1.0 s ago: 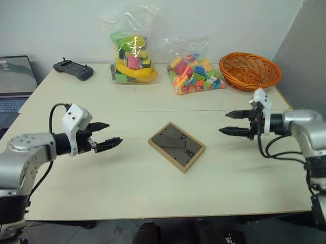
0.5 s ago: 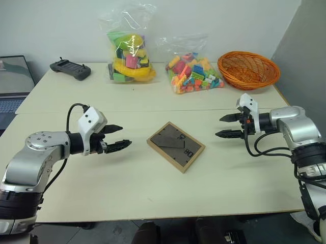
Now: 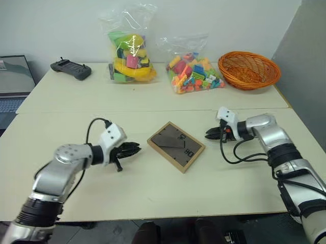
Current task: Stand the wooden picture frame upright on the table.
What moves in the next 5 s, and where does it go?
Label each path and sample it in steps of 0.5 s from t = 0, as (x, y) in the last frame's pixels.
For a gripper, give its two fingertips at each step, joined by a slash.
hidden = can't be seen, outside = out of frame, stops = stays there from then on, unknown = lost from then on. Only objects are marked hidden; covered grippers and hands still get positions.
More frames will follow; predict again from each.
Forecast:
wooden picture frame: (176, 146) (175, 149) (173, 149) (172, 150) (168, 150) (165, 148) (164, 136) (163, 124) (163, 117) (165, 117) (167, 123)
left gripper: (140, 144)/(142, 148) (150, 147)/(151, 147) (151, 143)/(152, 143) (142, 149)/(143, 148) (152, 156)/(155, 154) (159, 157)/(163, 155) (159, 149)/(162, 146) (159, 140)/(161, 138) (160, 135)/(162, 133) (161, 135)/(164, 133) (161, 139)/(164, 137)
right gripper: (205, 133)/(204, 137) (197, 148)/(197, 150) (192, 152)/(193, 154) (191, 143)/(191, 144) (185, 146)/(185, 148) (183, 145)/(183, 147) (189, 129)/(188, 134) (196, 113)/(194, 121) (172, 100)/(166, 116) (167, 100)/(161, 118) (190, 101)/(187, 121)

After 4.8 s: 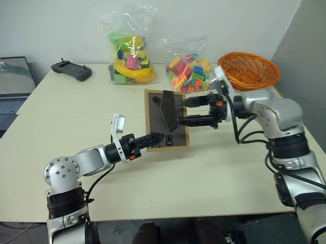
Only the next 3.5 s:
wooden picture frame: (167, 120) (167, 127) (175, 133) (176, 133) (172, 118) (169, 103) (169, 116) (173, 122)
left gripper: (162, 137)/(165, 135) (160, 141)/(163, 139) (167, 148)/(170, 146) (167, 148)/(170, 146) (148, 138)/(159, 143) (129, 128)/(149, 140) (128, 128)/(147, 141) (128, 127)/(145, 140)
right gripper: (179, 104)/(176, 120) (208, 97)/(203, 121) (178, 105)/(182, 125) (181, 113)/(183, 118) (177, 117)/(177, 121) (174, 121)/(171, 123) (184, 131)/(180, 139) (200, 135)/(194, 151)

